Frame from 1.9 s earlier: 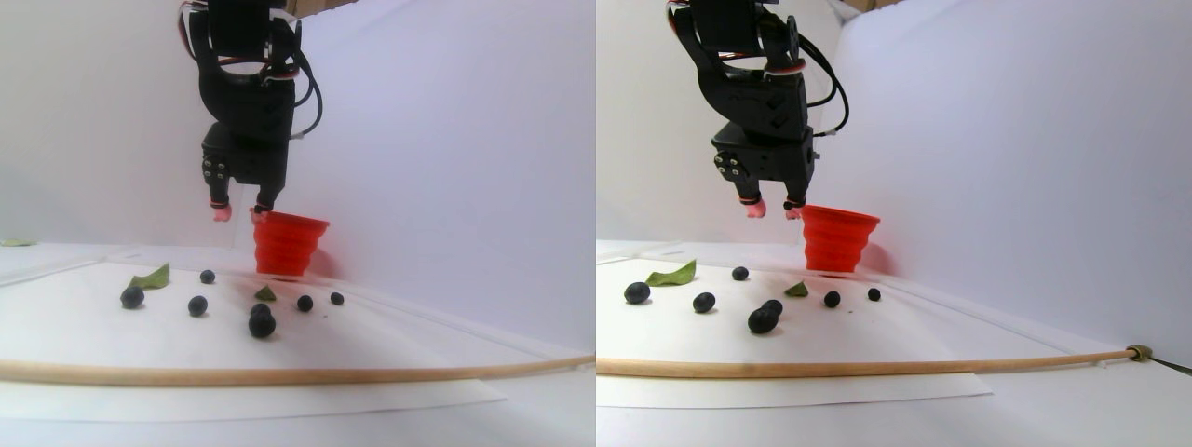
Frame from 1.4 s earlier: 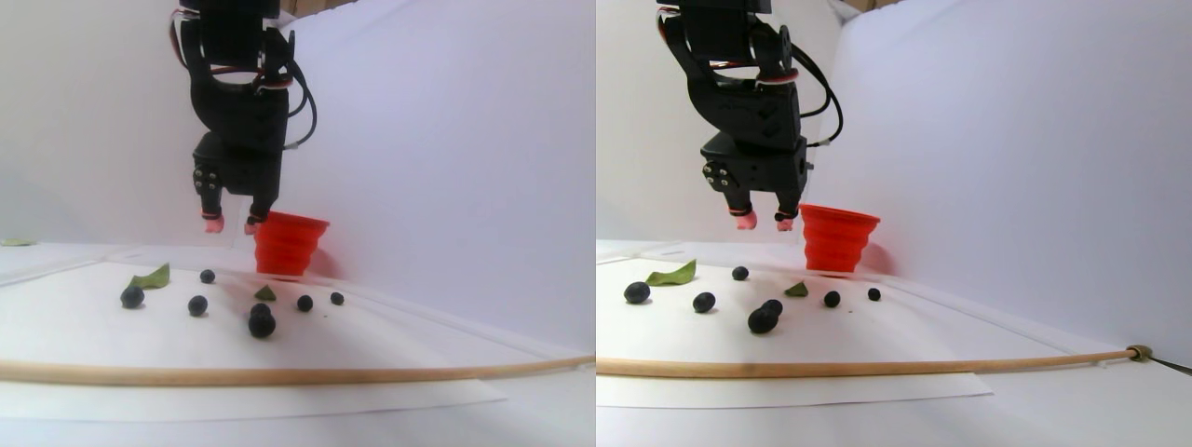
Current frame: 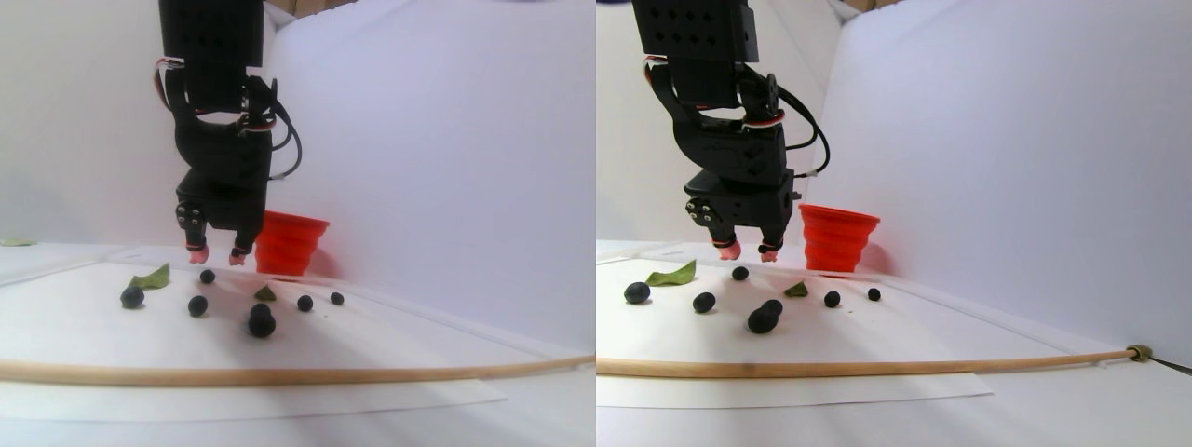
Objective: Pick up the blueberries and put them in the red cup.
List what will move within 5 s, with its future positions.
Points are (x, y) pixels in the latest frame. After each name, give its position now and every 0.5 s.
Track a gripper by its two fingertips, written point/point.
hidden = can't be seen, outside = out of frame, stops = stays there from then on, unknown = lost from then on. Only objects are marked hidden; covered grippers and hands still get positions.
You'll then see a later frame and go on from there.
dark blueberry: (207, 276) (207, 276) (207, 276) (207, 276) (207, 276) (207, 276) (207, 275) (210, 266) (219, 247) (235, 225) (246, 216)
black gripper with pink tips: (199, 261)/(236, 263) (194, 268)/(233, 270) (191, 273)/(230, 275) (188, 279)/(227, 281) (190, 279)/(223, 281) (196, 277)/(222, 279) (196, 276)/(222, 278) (196, 266)/(224, 267) (204, 247)/(232, 247) (222, 227)/(248, 225) (231, 218)/(259, 216)

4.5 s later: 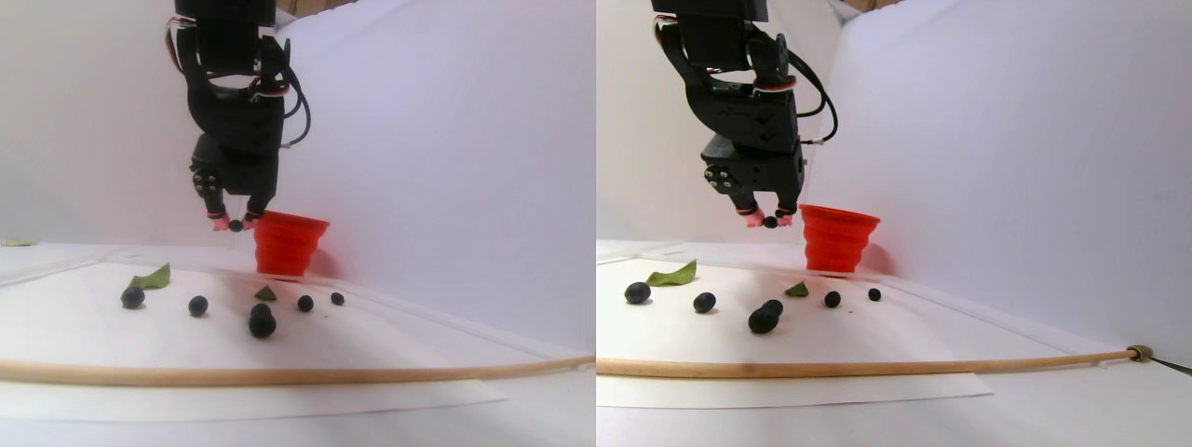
dark blueberry: (235, 225) (246, 216) (253, 216) (268, 202) (281, 184) (292, 169) (300, 175) hidden hidden hidden hidden
black gripper with pink tips: (222, 227)/(248, 225) (231, 218)/(259, 216) (240, 218)/(266, 214) (257, 202)/(281, 200) (269, 184)/(294, 184) (281, 170)/(304, 169) (289, 177)/(311, 175) (282, 177)/(311, 175) (280, 185)/(311, 184) stops

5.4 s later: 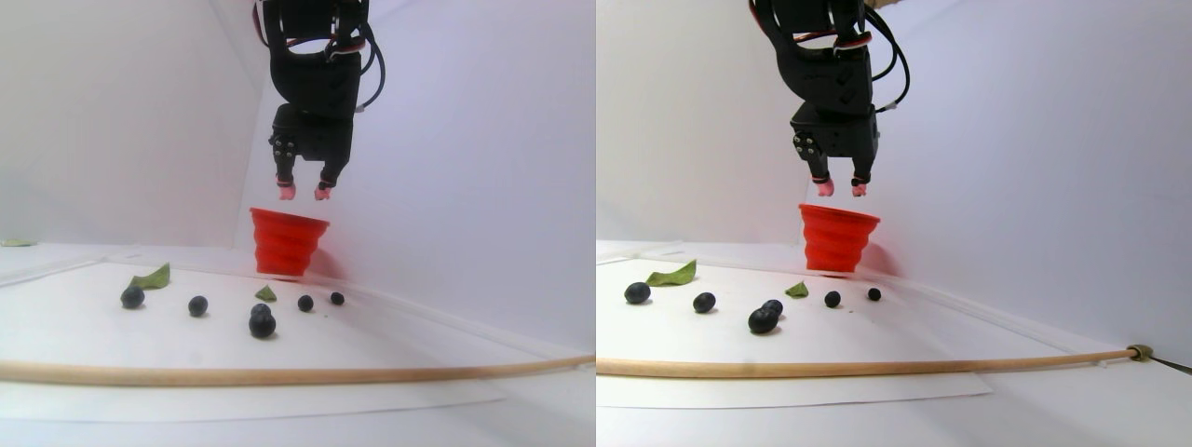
black gripper with pink tips: (287, 197)/(320, 197) (290, 205)/(326, 207) (300, 205)/(335, 207) (304, 218)/(339, 221) (303, 239)/(341, 243) (300, 257)/(341, 262) (296, 269)/(337, 274) (292, 279)/(333, 286) (288, 286)/(329, 294) (287, 292)/(328, 300) (286, 298)/(325, 306)

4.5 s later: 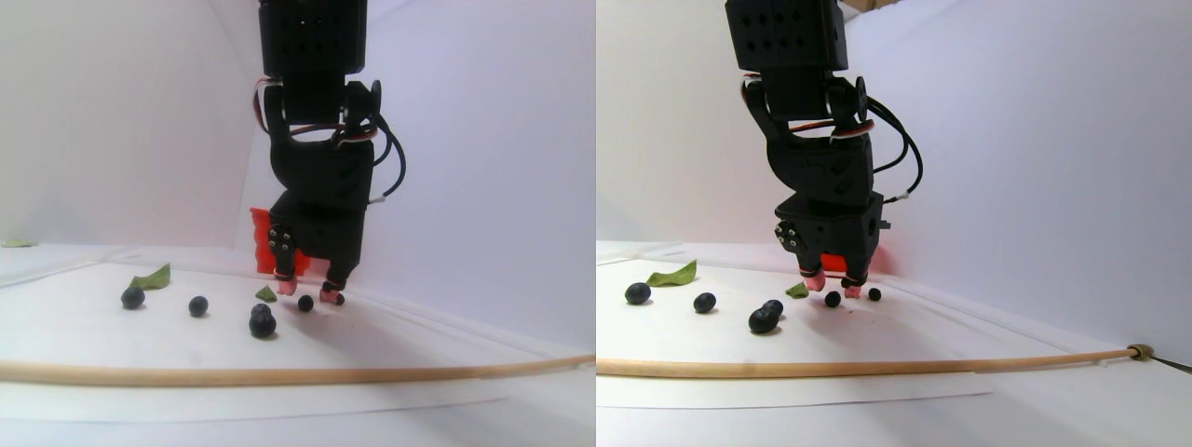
dark blueberry: (305, 302) (305, 302) (305, 302) (307, 303) (307, 304) (307, 289) (302, 261) (299, 249) (297, 237) (296, 226) (296, 214)
black gripper with pink tips: (287, 292)/(328, 300) (286, 298)/(325, 306) (285, 302)/(324, 309) (290, 302)/(322, 308) (292, 302)/(320, 307) (292, 289)/(322, 292) (289, 261)/(317, 263) (286, 249)/(314, 251) (282, 237)/(312, 239) (282, 226)/(311, 227) (282, 214)/(310, 214)

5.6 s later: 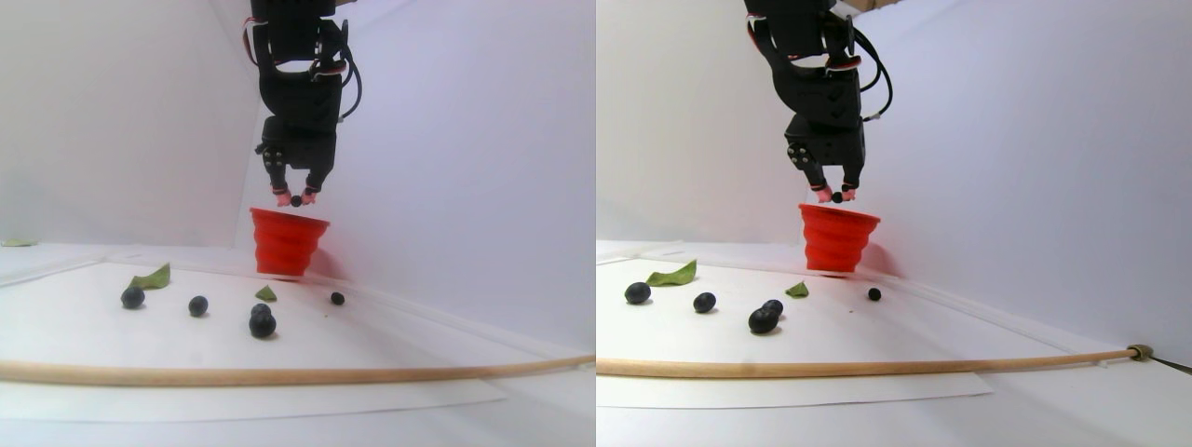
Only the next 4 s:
black gripper with pink tips: (283, 199)/(309, 199) (286, 182)/(309, 181) (286, 182)/(309, 180) (285, 187)/(311, 186) (286, 189)/(313, 187) (287, 191)/(316, 189) (295, 193)/(325, 191) (308, 195)/(340, 193) (317, 196)/(348, 194)

